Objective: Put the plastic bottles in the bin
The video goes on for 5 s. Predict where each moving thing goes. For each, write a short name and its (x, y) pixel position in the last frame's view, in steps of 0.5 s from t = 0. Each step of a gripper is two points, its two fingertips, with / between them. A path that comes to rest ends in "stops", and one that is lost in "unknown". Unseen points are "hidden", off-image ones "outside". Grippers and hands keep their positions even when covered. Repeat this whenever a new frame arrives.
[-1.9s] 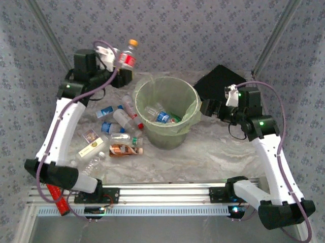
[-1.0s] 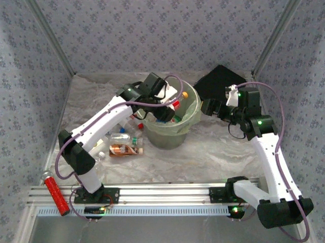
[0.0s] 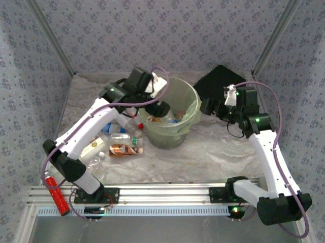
slim bottle with red cap: (132, 111) (132, 111) (132, 111) (131, 111) (131, 111) (130, 106) (134, 99) (149, 90) (163, 87) (173, 106) (177, 108)
orange-brown bottle: (125, 150) (125, 150) (125, 150) (125, 150) (125, 154) (126, 158) stops
robot's left gripper: (152, 98)/(166, 109) (109, 96)/(125, 94) (114, 109)/(125, 103) (125, 107)/(135, 102) (127, 111)/(137, 105) (129, 110)/(137, 106) (116, 90)/(123, 85) (119, 71)/(129, 69) (163, 83)/(172, 85) (167, 108)/(177, 110) (166, 107)/(181, 111)
robot's right gripper: (202, 106)/(217, 111) (193, 102)/(207, 106) (188, 105)/(202, 107) stops

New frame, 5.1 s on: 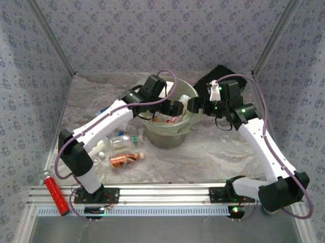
bottle with white and orange label: (125, 125) (125, 125) (125, 125) (125, 125) (125, 125) (125, 125) (126, 122) (123, 115) (122, 100) (124, 82) (143, 78)
robot's left gripper: (165, 106)/(181, 109) (160, 97)/(176, 102) (96, 91)/(116, 87) (106, 128)/(119, 120) (121, 128)/(133, 117) (124, 129)/(135, 118) (127, 127)/(135, 119) (123, 117)/(131, 109) (108, 106)/(118, 99) (111, 85)/(121, 82) (143, 80)/(152, 83)
robot's right gripper: (189, 105)/(204, 107) (189, 105)/(204, 107) (188, 105)/(204, 107) (188, 105)/(203, 107) (188, 104)/(203, 106) (188, 105)/(203, 107) (187, 105)/(202, 108) (187, 103)/(200, 106) (185, 105)/(198, 107) (184, 102)/(196, 105) (189, 100)/(199, 104)

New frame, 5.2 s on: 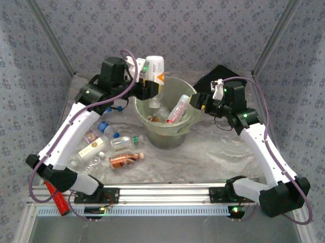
red-labelled bottle with yellow cap: (162, 119) (162, 119) (162, 120) (162, 120) (161, 120) (158, 123) (157, 124) (156, 124) (154, 126) stops
bottle with white and orange label: (154, 81) (167, 91) (166, 98) (166, 104) (165, 111) (162, 115) (164, 113) (165, 112) (161, 113) stops
green bin with plastic liner: (167, 111) (167, 111) (167, 111) (167, 111) (167, 111) (164, 114) (164, 115) (163, 115) stops
clear bottle with blue label: (164, 114) (164, 114) hidden hidden hidden hidden (158, 117) (158, 117) (155, 119) stops
robot's left gripper: (150, 84)/(159, 87) (162, 92)/(170, 95) (164, 101)/(171, 105) (160, 100)/(172, 108) (170, 97)/(176, 101) (166, 104)/(174, 108) (155, 85)/(168, 92) (110, 107)/(125, 104) (96, 145)/(112, 135) (93, 155)/(100, 137) (91, 151)/(95, 133)
robot's right gripper: (190, 100)/(199, 104) (191, 101)/(197, 104) (191, 102)/(196, 105) (191, 102)/(196, 105) (191, 102)/(196, 105) (188, 103)/(193, 106) (187, 103)/(193, 106) (186, 103)/(192, 105) (183, 100)/(188, 103) stops

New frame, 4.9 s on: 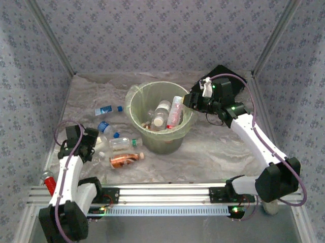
frosted bottle with cream label: (89, 148) (86, 141) stops
clear unlabelled bottle with white cap: (93, 165) (98, 169) stops
robot's left gripper: (91, 152)/(95, 134) (92, 149)/(95, 133) (92, 144)/(94, 133) (90, 143)/(92, 129) (94, 145)/(96, 133) (95, 142)/(95, 133) (91, 148)/(92, 130) (94, 148)/(94, 134) (87, 139)/(88, 128) (90, 144)/(91, 127) (94, 145)/(94, 133)

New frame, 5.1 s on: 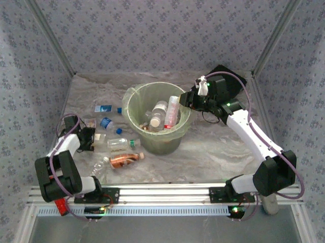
frosted bottle with cream label: (86, 139) (77, 110) (114, 72) (147, 96) (161, 106) (164, 108) stops
robot's left gripper: (93, 145)/(94, 133) (80, 128)/(83, 117) (114, 79)/(124, 76) (149, 102)/(159, 102) (152, 104)/(165, 106) (158, 100)/(166, 101) (159, 99)/(168, 101) (122, 92)/(137, 92) (101, 120)/(110, 108) (107, 131)/(113, 118) (109, 135)/(114, 125)

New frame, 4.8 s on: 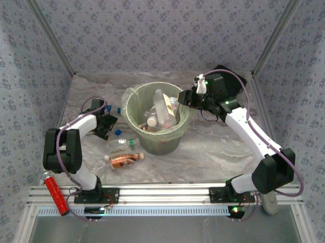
round bottle with blue label and cap: (109, 126) (106, 123) (106, 104) (128, 83) (134, 94) (139, 105) (141, 112) stops
robot's left gripper: (109, 135)/(114, 124) (107, 133)/(112, 124) (103, 110)/(108, 101) (139, 96)/(146, 90) (143, 111)/(153, 105) (140, 109)/(152, 102) (128, 97)/(139, 90) (102, 107)/(111, 94) (106, 119)/(113, 104) (108, 120)/(114, 106) (109, 117)/(113, 107)

